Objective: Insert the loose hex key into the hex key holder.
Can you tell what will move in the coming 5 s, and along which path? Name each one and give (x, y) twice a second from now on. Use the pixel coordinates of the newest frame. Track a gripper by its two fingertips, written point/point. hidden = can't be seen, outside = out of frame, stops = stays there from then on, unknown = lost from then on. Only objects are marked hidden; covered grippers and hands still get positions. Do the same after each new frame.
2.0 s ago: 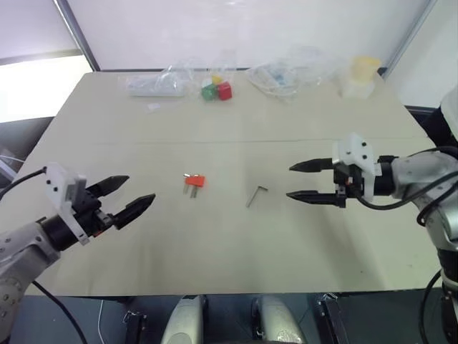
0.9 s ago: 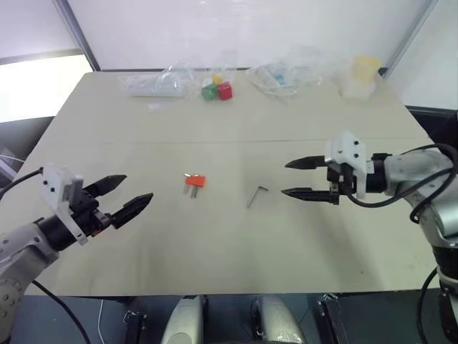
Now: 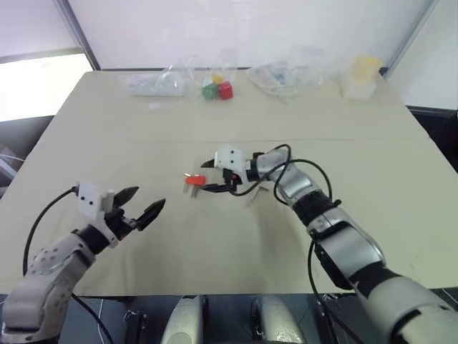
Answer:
orange hex key holder: (194, 183) (190, 184) (189, 184) (188, 185) (187, 185) (184, 186) (182, 185) (181, 182) (188, 176) (198, 161) (195, 169)
silver hex key: (255, 195) (250, 194) (249, 194) (248, 195) (247, 195) (245, 195) (244, 195) (245, 195) (250, 194) (250, 194) hidden
left gripper: (139, 187)/(165, 199) (139, 191)/(167, 203) (132, 190)/(161, 203) (124, 190)/(153, 203) (120, 191)/(149, 204) (120, 194)/(149, 207) (117, 195)/(148, 206) (114, 191)/(146, 202) (139, 172)/(167, 185) (165, 159)/(188, 176) (181, 151)/(199, 170)
right gripper: (200, 166)/(199, 188) (205, 167)/(203, 187) (203, 169)/(200, 189) (201, 172)/(198, 191) (198, 173)/(194, 192) (194, 173)/(190, 192) (191, 173)/(187, 190) (188, 173)/(185, 186) (195, 168)/(194, 181) (205, 153)/(206, 166) (201, 160)/(205, 172)

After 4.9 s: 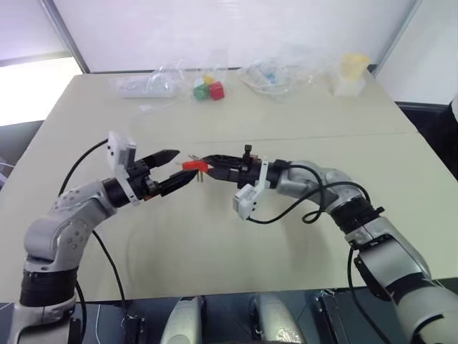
orange hex key holder: (195, 168) (192, 173) (194, 169) (194, 161) (199, 157) (200, 166) stops
left gripper: (180, 151)/(198, 170) (185, 151)/(201, 171) (189, 159)/(200, 170) (193, 159)/(201, 167) (197, 153)/(205, 160) (198, 157)/(206, 164) (199, 158)/(206, 165) stops
right gripper: (202, 159)/(205, 171) (199, 164)/(204, 177) (201, 160)/(204, 173) (201, 150)/(206, 166) (206, 145)/(209, 162) (207, 155)/(210, 170) (205, 159)/(210, 173) (205, 157)/(209, 171) (204, 155)/(208, 170) (205, 150)/(210, 170) (212, 136)/(216, 173)

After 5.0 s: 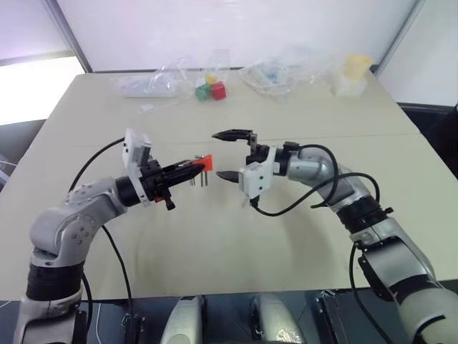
silver hex key: (250, 194) (250, 194) (254, 194) (252, 194) (253, 194) (250, 194) (248, 194) (247, 193) (247, 193) (246, 192) (240, 167)
right gripper: (212, 136)/(216, 173) (246, 115)/(233, 148) (245, 123)/(238, 167) (254, 143)/(243, 186) (261, 176)/(238, 193) (262, 181)/(237, 193) (263, 186)/(236, 192) (263, 193)/(233, 195) (258, 194)/(229, 196) (252, 188)/(236, 189) (242, 162)/(237, 164)

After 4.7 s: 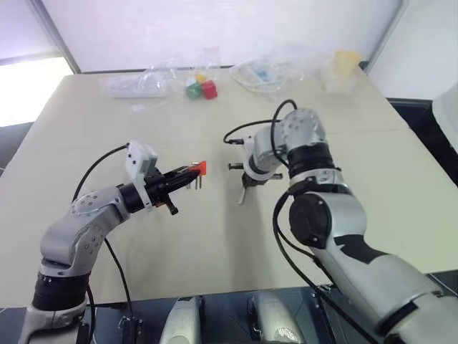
orange hex key holder: (197, 172) (196, 166) (196, 160) (199, 146) (203, 140) (204, 146) stops
silver hex key: (245, 191) (236, 152) (228, 112) (213, 105) (205, 109) (205, 98) (203, 104) (203, 110) (202, 117) stops
left gripper: (195, 166)/(200, 171) (195, 160)/(200, 165) (195, 155)/(200, 159) (198, 140)/(203, 145) (201, 134)/(206, 139) (202, 140)/(207, 145) (201, 140)/(206, 145) stops
right gripper: (248, 186)/(243, 187) (238, 146)/(234, 148) (227, 106)/(224, 110) (212, 98)/(208, 103) (203, 103)/(200, 107) (203, 91)/(200, 95) (200, 99)/(196, 103) (200, 106)/(196, 110) (199, 111)/(196, 115) stops

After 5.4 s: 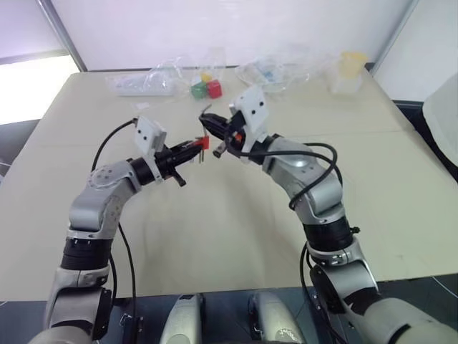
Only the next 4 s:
orange hex key holder: (200, 146) (200, 148) (200, 150) (196, 145) (187, 128) (198, 142) (191, 182) (180, 199) (180, 199)
silver hex key: (205, 120) (205, 121) (205, 123) (213, 126) (195, 127) (207, 144) (200, 181) (189, 195) (189, 195)
left gripper: (198, 140)/(203, 145) (198, 142)/(203, 147) (198, 144)/(203, 149) (195, 139)/(200, 144) (187, 121)/(192, 126) (198, 136)/(204, 140) (194, 177)/(198, 179) (176, 196)/(183, 198) (131, 193)/(153, 191)
right gripper: (203, 114)/(199, 118) (203, 115)/(200, 120) (204, 117)/(200, 121) (217, 118)/(209, 125) (234, 108)/(211, 127) (235, 115)/(212, 134) (233, 120)/(211, 140) (233, 128)/(211, 148) (239, 135)/(221, 158)

